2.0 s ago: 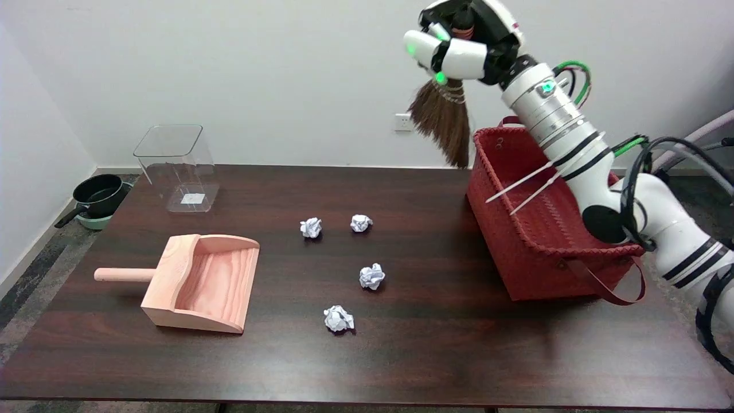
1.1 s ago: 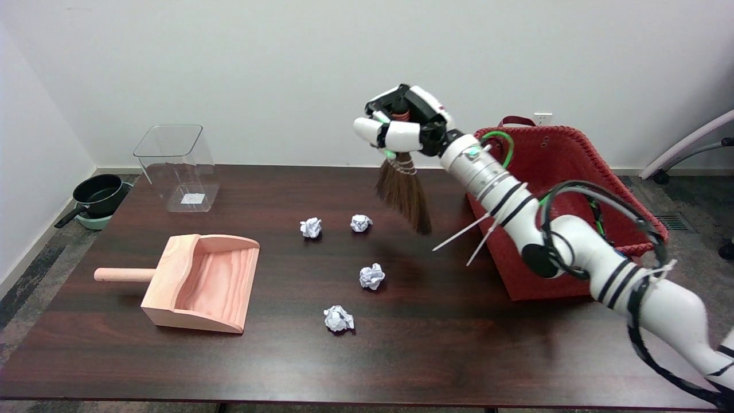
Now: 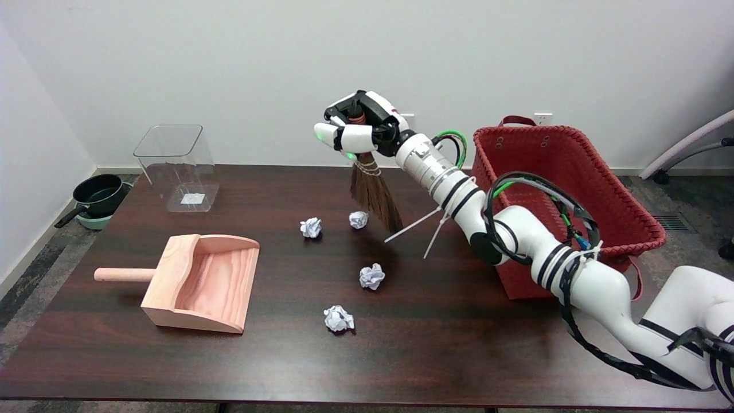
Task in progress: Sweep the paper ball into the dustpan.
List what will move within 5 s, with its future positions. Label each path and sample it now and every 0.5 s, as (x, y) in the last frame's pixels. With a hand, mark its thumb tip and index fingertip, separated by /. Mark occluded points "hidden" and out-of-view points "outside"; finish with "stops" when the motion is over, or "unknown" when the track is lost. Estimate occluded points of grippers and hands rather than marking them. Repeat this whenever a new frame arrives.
brown straw hand broom: (373, 179) (382, 180) (387, 187) (355, 207) (326, 221) (306, 226) (319, 209) (352, 203) (378, 211) (391, 222) (404, 233)
crumpled white paper ball: (358, 219) (358, 219) (358, 219) (334, 233) (305, 253) (280, 273) stops
white and black robot hand: (318, 130)/(336, 120) (327, 134)/(345, 125) (327, 148)/(343, 140) (294, 164)/(312, 156) (263, 173)/(283, 163) (243, 171)/(265, 161) (259, 150)/(283, 140) (296, 145)/(318, 135) (324, 153)/(346, 144) (339, 162)/(361, 155) (354, 172)/(376, 166)

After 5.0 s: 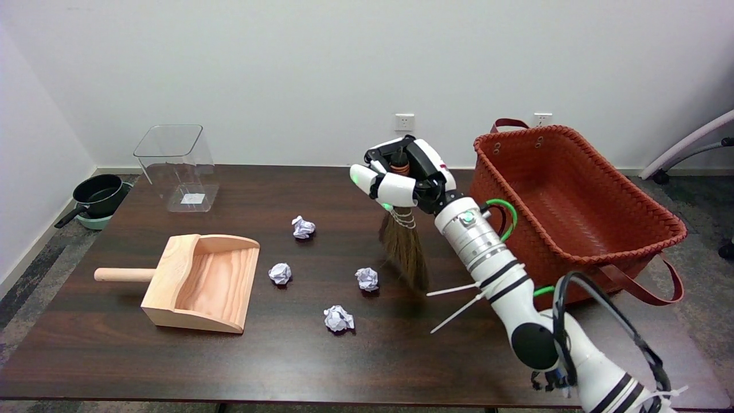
brown straw hand broom: (404, 233) (406, 242) (384, 242) (346, 235) (312, 229) (331, 221) (384, 233) (413, 248) (382, 260) (372, 276) (381, 288)
crumpled white paper ball: (367, 279) (367, 279) (359, 280) (346, 281) (307, 287) (300, 288) stops
white and black robot hand: (354, 172)/(376, 166) (369, 176)/(391, 175) (349, 174)/(371, 175) (306, 169)/(329, 168) (271, 154)/(294, 153) (295, 146)/(319, 146) (357, 160)/(381, 160) (391, 173)/(415, 178) (360, 188)/(387, 194) (345, 204)/(370, 210) (356, 213)/(381, 219)

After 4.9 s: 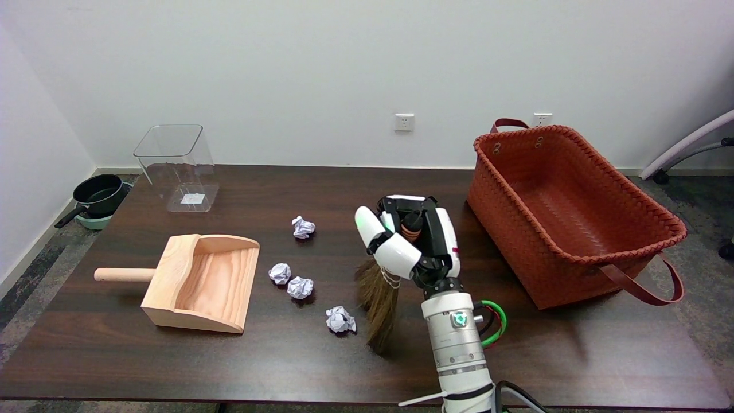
brown straw hand broom: (385, 286) (366, 295) (322, 264) (291, 232) (300, 203) (323, 211) (332, 201) (341, 191) (339, 181) (320, 201) (302, 217)
crumpled white paper ball: (300, 288) (300, 288) (290, 287) (278, 281) stops
crumpled white paper ball: (341, 320) (338, 320) (313, 318) (282, 307) stops
white and black robot hand: (361, 213)/(387, 219) (335, 213)/(359, 218) (281, 187)/(304, 188) (255, 149)/(278, 150) (274, 118)/(298, 120) (289, 132)/(312, 130) (283, 138)/(303, 133) (277, 143)/(294, 136) (259, 148)/(276, 139) (239, 167)/(256, 157) (221, 180)/(239, 170)

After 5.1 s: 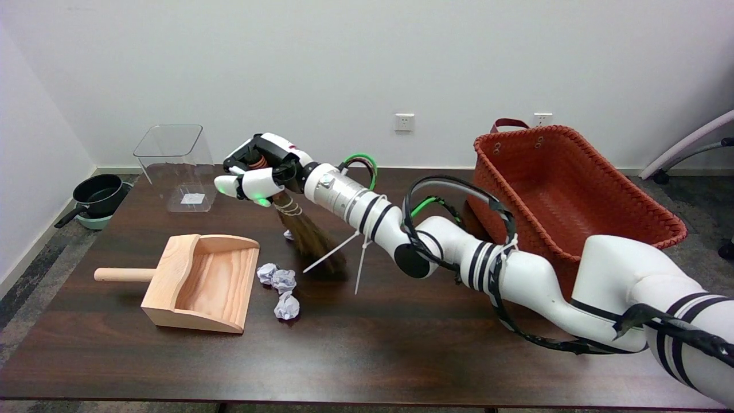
brown straw hand broom: (299, 219) (275, 228) (284, 211) (310, 223) (298, 219) (262, 206) (227, 193) (236, 201) (276, 222) (317, 244) (329, 264)
crumpled white paper ball: (294, 235) (259, 258) (266, 255) (266, 255) (261, 257) (252, 262) (243, 267) stops
white and black robot hand: (218, 181)/(236, 171) (205, 168)/(229, 157) (225, 141)/(251, 133) (241, 171)/(264, 161) (222, 169)/(245, 159) (179, 146)/(203, 137) (135, 124)/(162, 115) (151, 128)/(178, 122) (207, 151)/(232, 148) (262, 174)/(287, 173) (276, 198)/(302, 198)

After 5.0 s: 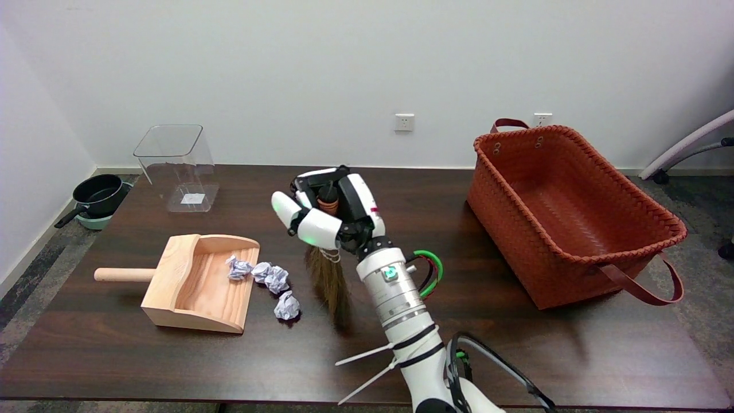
brown straw hand broom: (329, 264) (310, 281) (272, 259) (228, 228) (230, 212) (274, 237) (322, 270) (343, 292) (323, 296) (276, 279) (238, 251)
crumpled white paper ball: (240, 268) (240, 268) (237, 268) (236, 268) (236, 268) (236, 268) (236, 268) (236, 268) (236, 268) (231, 268) (222, 267)
crumpled white paper ball: (276, 279) (276, 279) (268, 281) (260, 282) (260, 282) (260, 282) (260, 282) (260, 282) (260, 282) (250, 289) (230, 296)
crumpled white paper ball: (287, 305) (287, 305) (278, 304) (272, 303) (272, 303) (272, 303) (272, 303) (272, 303) (272, 303) (263, 308) (242, 313)
white and black robot hand: (276, 198)/(302, 198) (242, 221)/(266, 219) (190, 205)/(213, 202) (134, 166)/(162, 162) (142, 141)/(171, 136) (198, 167)/(225, 163) (258, 203)/(282, 200) (280, 223)/(302, 220) (258, 229)/(280, 226) (203, 215)/(226, 212) (162, 184)/(187, 183)

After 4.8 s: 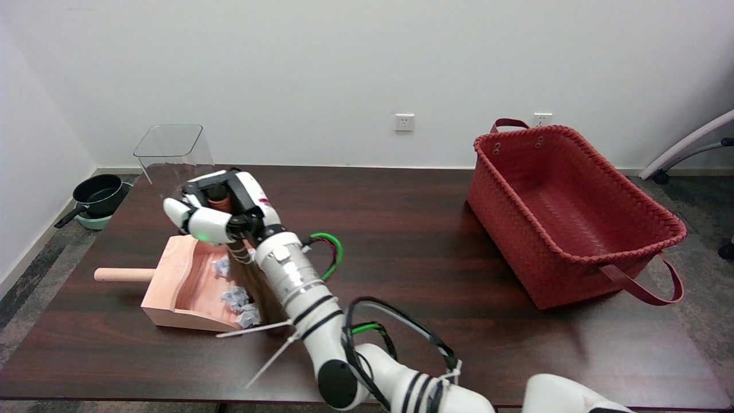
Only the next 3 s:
brown straw hand broom: (245, 265) (228, 230) (221, 202) (257, 203) (269, 208) (246, 219) (223, 231)
crumpled white paper ball: (222, 266) (222, 268) (221, 270) (221, 270) (219, 270) (214, 272) (210, 274)
crumpled white paper ball: (257, 258) (258, 259) (259, 259) (259, 259) (255, 264) (243, 275) (232, 286)
crumpled white paper ball: (235, 298) (223, 294) (213, 290) (213, 290) (212, 291) (209, 292) (206, 293)
crumpled white paper ball: (249, 315) (232, 310) (218, 306) stops
white and black robot hand: (169, 204)/(193, 202) (152, 154)/(178, 153) (146, 120)/(173, 119) (180, 146)/(204, 141) (188, 165)/(211, 157) (158, 172)/(181, 163) (127, 179)/(151, 169)

